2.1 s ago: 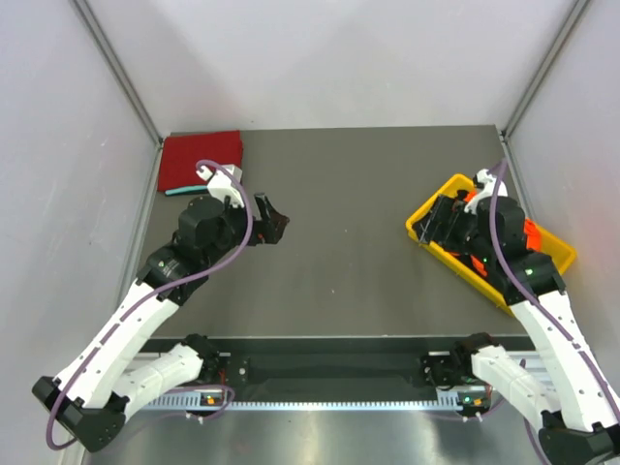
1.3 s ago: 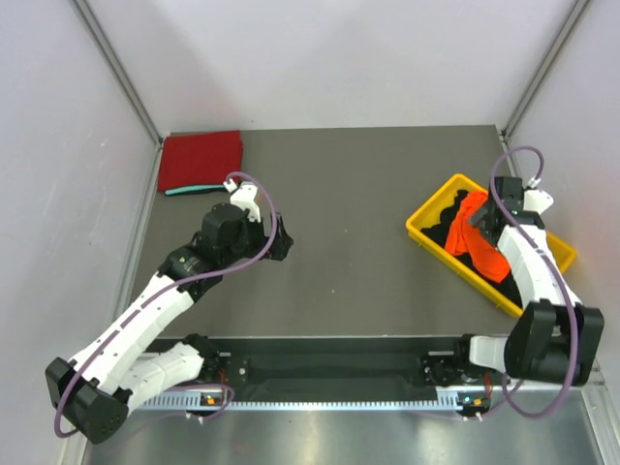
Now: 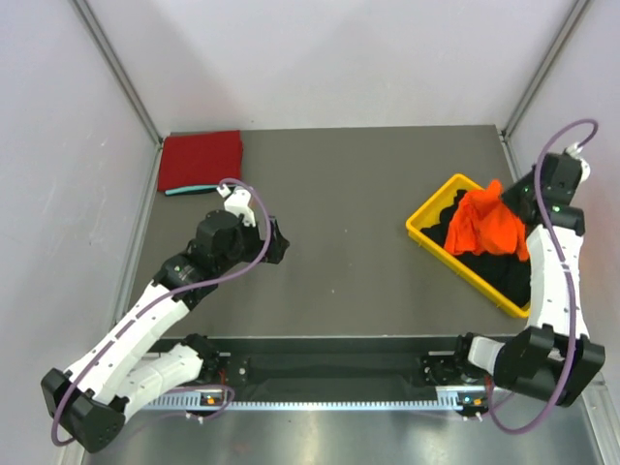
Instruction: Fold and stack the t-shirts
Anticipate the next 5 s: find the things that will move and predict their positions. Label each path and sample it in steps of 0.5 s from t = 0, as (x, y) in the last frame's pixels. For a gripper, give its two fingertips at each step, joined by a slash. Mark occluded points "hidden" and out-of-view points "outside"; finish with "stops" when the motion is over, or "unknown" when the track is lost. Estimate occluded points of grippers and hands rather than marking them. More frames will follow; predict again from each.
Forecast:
orange t-shirt: (487, 223) (402, 151) (326, 272) (325, 274) (325, 274) (310, 252) (302, 223) (343, 246) stops
robot's left gripper: (258, 239)/(288, 242) (254, 230)/(283, 232) (241, 244)/(270, 242) (258, 285)/(283, 278) (271, 291)/(287, 286) (278, 284)/(278, 284) (243, 156)/(243, 156) (252, 276)/(252, 276) (246, 260)/(257, 255) (299, 254)/(308, 249) (321, 249)/(328, 241)
robot's right gripper: (504, 195)/(504, 195) (435, 98)/(435, 98) (369, 247)/(377, 251) (352, 227)/(369, 227) (315, 239)/(333, 227) (325, 236)/(326, 235) (380, 126)/(380, 126) (390, 254)/(392, 254) (385, 271)/(388, 271) (386, 264)/(392, 264) (387, 263)/(392, 264)

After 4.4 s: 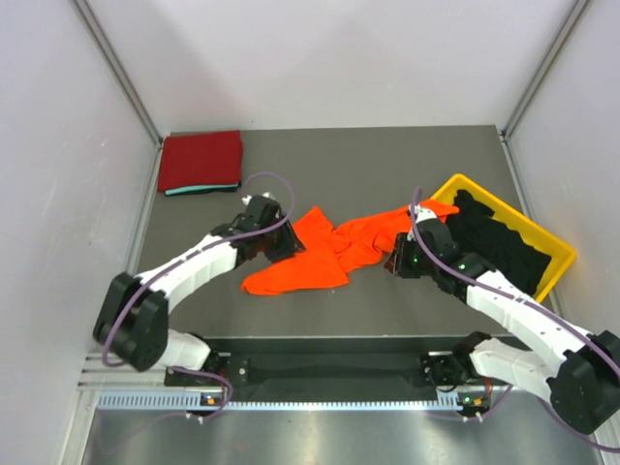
orange t-shirt: (341, 248) (341, 248) (341, 248) (341, 248) (341, 248) (342, 247) (343, 246) (341, 247) (322, 248) (308, 249) (305, 250)
robot's left gripper: (294, 254)/(304, 249) (318, 252)/(326, 244) (328, 233)/(338, 229) (321, 246)/(332, 244) (325, 247)/(325, 247) (316, 243)/(316, 243) (288, 248)/(288, 248) (258, 242)/(258, 242) (197, 232)/(197, 232) (175, 232)/(175, 232) (180, 235)/(180, 235)
robot's right gripper: (386, 265)/(391, 265) (387, 264)/(393, 264) (386, 263)/(392, 263) (386, 263)/(392, 263) (386, 263)/(392, 263) (408, 255)/(421, 259) (420, 242)/(438, 251) (417, 226)/(436, 236) (397, 222)/(417, 226) (384, 227)/(401, 229) (375, 226)/(387, 224)

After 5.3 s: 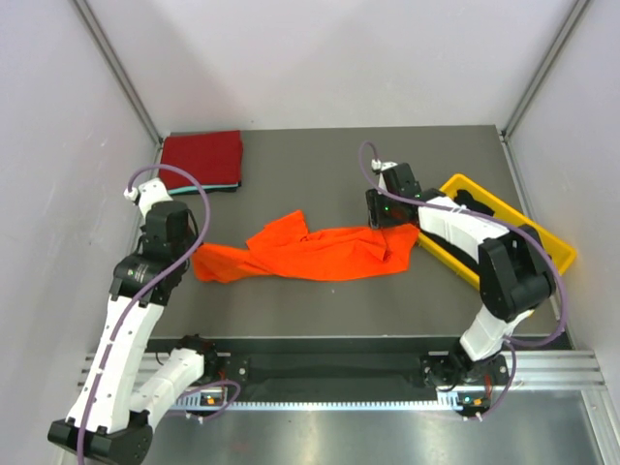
orange t-shirt: (306, 251) (307, 252) (310, 214) (306, 190) (292, 242) (290, 223) (283, 130) (286, 178) (282, 195) (278, 194) (269, 263)
robot's left gripper: (183, 234)/(183, 234) (189, 233)/(189, 233) (199, 194)/(199, 194) (145, 127)/(145, 127) (105, 153)/(105, 153) (176, 107)/(176, 107) (136, 45)/(136, 45) (190, 208)/(190, 208) (184, 258)/(184, 258) (126, 162)/(126, 162) (66, 155)/(66, 155)
robot's right gripper: (370, 224)/(383, 222) (373, 227)/(375, 226) (372, 176)/(372, 176) (448, 110)/(448, 110) (463, 164)/(463, 164) (375, 115)/(375, 115) (415, 41)/(415, 41) (396, 200)/(396, 200) (393, 241)/(393, 241) (417, 183)/(417, 183) (459, 188)/(459, 188)

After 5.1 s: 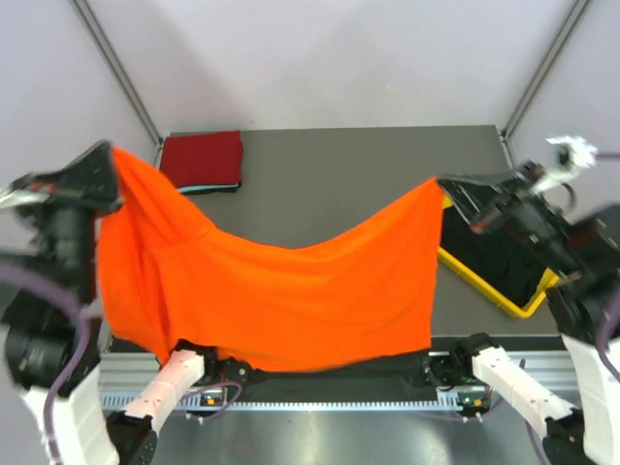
orange t-shirt: (266, 281) (278, 186) (289, 159) (301, 207) (310, 229) (315, 219) (318, 203) (301, 220) (301, 113) (295, 162) (297, 192)
robot's left gripper: (107, 137)/(107, 137) (193, 77)/(193, 77) (172, 90)/(172, 90) (206, 232)/(206, 232) (215, 286)/(215, 286) (191, 209)/(191, 209) (150, 119)/(150, 119) (184, 80)/(184, 80) outside (194, 139)/(194, 139) (208, 246)/(208, 246)
robot's right gripper: (437, 172)/(437, 172) (366, 101)/(366, 101) (404, 101)/(404, 101) (402, 235)/(402, 235) (415, 270)/(415, 270) (421, 225)/(421, 225) (495, 143)/(495, 143) (418, 88)/(418, 88) (420, 28)/(420, 28) (414, 143)/(414, 143) (386, 251)/(386, 251)

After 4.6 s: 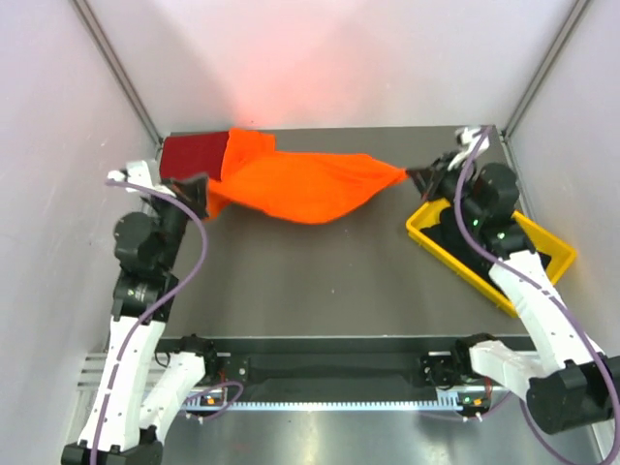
orange t-shirt: (294, 180) (297, 195) (301, 210) (304, 223) (300, 227) (299, 228) (299, 228) (299, 228) (296, 229) stops
robot's left gripper: (205, 174)/(205, 174) (203, 248)/(203, 248) (191, 255)/(191, 255) (204, 258)/(204, 258) (186, 228)/(206, 215) (190, 234)/(199, 224) (203, 250)/(210, 242) (202, 240)/(202, 240) (187, 236)/(187, 236) (183, 228)/(187, 225) (208, 259)/(213, 254)
robot's right gripper: (407, 169)/(407, 169) (391, 258)/(391, 258) (406, 272)/(406, 272) (405, 285)/(413, 288) (391, 271)/(400, 274) (380, 259)/(388, 261) (378, 260)/(386, 262) (378, 259)/(386, 261) (388, 268)/(397, 273) (393, 292)/(401, 300) (390, 301)/(398, 309)

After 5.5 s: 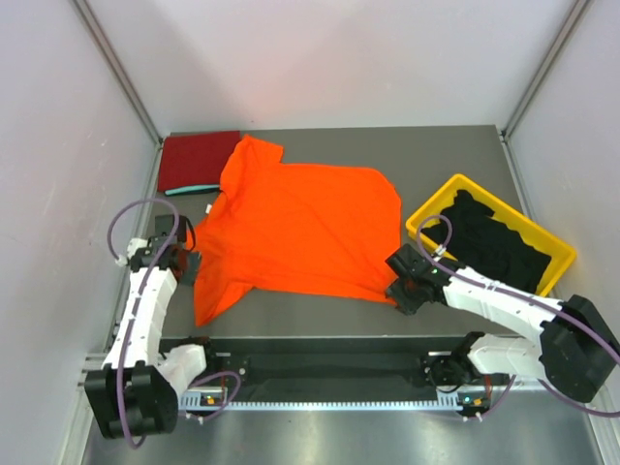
orange t-shirt: (294, 230) (294, 230) (294, 230) (294, 230) (294, 230) (294, 230) (294, 229) (297, 227) (299, 226) (300, 223) (300, 216)
robot's left gripper: (193, 277)/(196, 268) (202, 317)/(203, 302) (205, 330)/(206, 313) (210, 335)/(209, 319) (208, 324)/(207, 315) (207, 316)/(207, 316) (199, 309)/(199, 309) (188, 295)/(188, 295) (188, 280)/(188, 280) (194, 251)/(194, 251) (208, 223)/(208, 223)
robot's right gripper: (389, 296)/(397, 304) (387, 293)/(395, 301) (387, 294)/(396, 302) (388, 295)/(396, 302) (390, 293)/(398, 304) (397, 304)/(403, 314) (402, 304)/(402, 304) (410, 296)/(410, 296) (405, 289)/(405, 289) (401, 276)/(401, 276) (411, 251)/(411, 251)

